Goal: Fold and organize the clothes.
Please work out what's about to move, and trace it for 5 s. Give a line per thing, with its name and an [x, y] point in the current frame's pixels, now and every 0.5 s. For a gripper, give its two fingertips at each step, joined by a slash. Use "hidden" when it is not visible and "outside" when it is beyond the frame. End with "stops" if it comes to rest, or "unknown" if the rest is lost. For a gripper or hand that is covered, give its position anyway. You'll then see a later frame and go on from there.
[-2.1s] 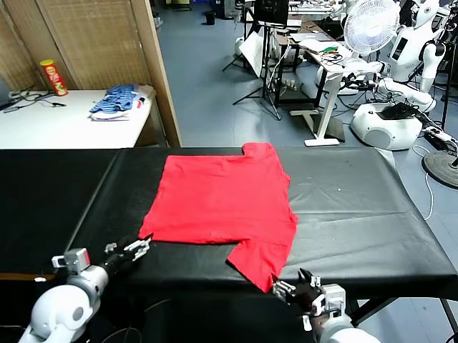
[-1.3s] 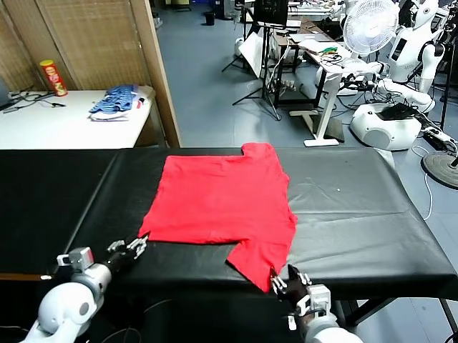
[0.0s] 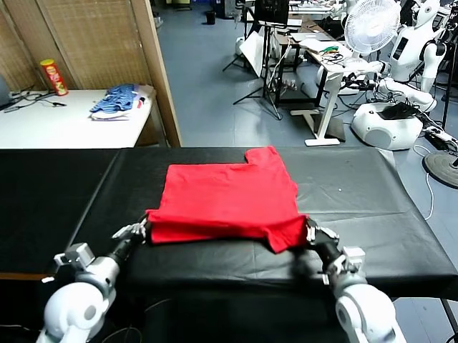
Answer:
red T-shirt: [230, 201] [228, 197] [229, 198] [229, 198] [229, 198] [227, 209] [225, 220] stops
robot's left gripper: [149, 213]/[151, 213] [152, 202]/[154, 202] [145, 208]/[163, 206] [147, 226]/[168, 223] [156, 230]/[158, 230] [144, 234]/[146, 234] [138, 250]/[145, 251] [124, 222]/[152, 225] [152, 178]/[176, 179] [162, 180]/[184, 179] [166, 182]/[175, 182]
robot's right gripper: [302, 206]/[299, 206] [291, 197]/[288, 198] [311, 214]/[286, 220] [302, 225]/[293, 227] [304, 231]/[301, 231] [304, 253]/[302, 253] [313, 253]/[293, 258] [334, 194]/[306, 196] [307, 168]/[284, 170] [290, 168]/[270, 168] [277, 173]/[275, 173]

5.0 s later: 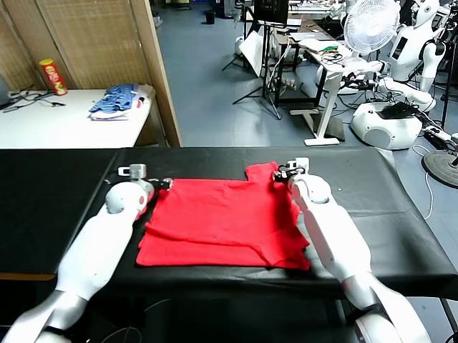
red T-shirt: [225, 221] [223, 218] [222, 225] [221, 232] [220, 236] [220, 236] [220, 236] [216, 234] stops
robot's left gripper: [166, 182]/[175, 182] [162, 175]/[164, 175] [151, 191]/[153, 191] [143, 214]/[145, 214] [142, 231]/[144, 231] [131, 212]/[157, 215] [146, 213]/[169, 211] [150, 210]/[152, 210] [137, 207]/[156, 207] [129, 218]/[154, 214] [144, 230]/[161, 228]
robot's right gripper: [277, 173]/[275, 173] [277, 165]/[276, 165] [290, 186]/[288, 186] [293, 209]/[291, 209] [295, 221]/[289, 223] [312, 201]/[287, 204] [292, 204]/[272, 206] [281, 204]/[279, 204] [297, 205]/[274, 208] [300, 208]/[275, 212] [301, 208]/[275, 212]

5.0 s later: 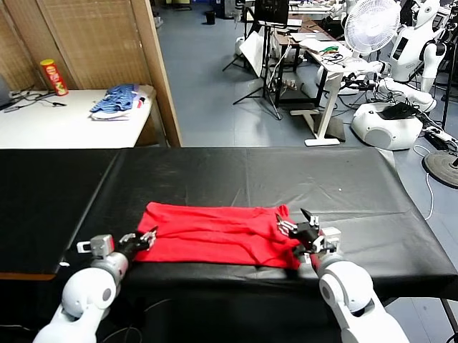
red T-shirt: [215, 234] [192, 231] [177, 228] [201, 228] [202, 228] [201, 232] [200, 232] [200, 231] [179, 224] [157, 218] [140, 213]
robot's left gripper: [144, 230]/[161, 228] [129, 221]/[132, 221] [128, 211]/[131, 212] [203, 216]/[206, 216] [214, 213]/[220, 213] [189, 197]/[215, 200] [159, 209]/[185, 211] [152, 218]/[175, 214] [162, 225]/[179, 218] [160, 213]/[162, 213] [96, 188]/[99, 189]
robot's right gripper: [301, 208]/[275, 212] [306, 208]/[280, 211] [316, 211]/[289, 213] [320, 215]/[293, 217] [308, 214]/[281, 217] [272, 211]/[247, 217] [248, 210]/[224, 221] [258, 207]/[233, 215] [271, 201]/[244, 205] [300, 208]/[272, 209] [306, 211]/[278, 212]

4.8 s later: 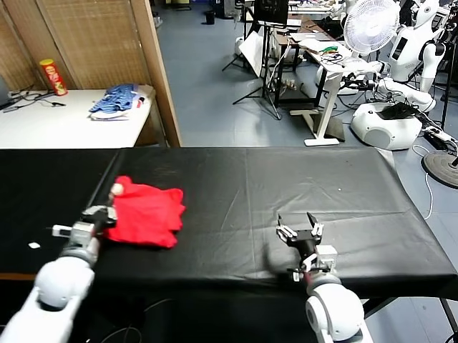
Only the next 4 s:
red T-shirt: [144, 214] [134, 211] [149, 215] [162, 218] [162, 217] [190, 211] [197, 209] stops
robot's left gripper: [125, 201]/[128, 201] [97, 174]/[100, 175] [185, 204]/[193, 207] [177, 190]/[205, 201] [165, 197]/[194, 205] [158, 196]/[187, 203] [151, 202]/[178, 207] [145, 223]/[174, 228] [134, 251]/[164, 254]
robot's right gripper: [306, 212]/[277, 213] [305, 213]/[277, 214] [298, 217]/[270, 220] [247, 217]/[223, 217] [208, 212]/[192, 211] [213, 196]/[211, 197] [268, 193]/[247, 209] [314, 231]/[283, 239] [335, 267]/[302, 271]

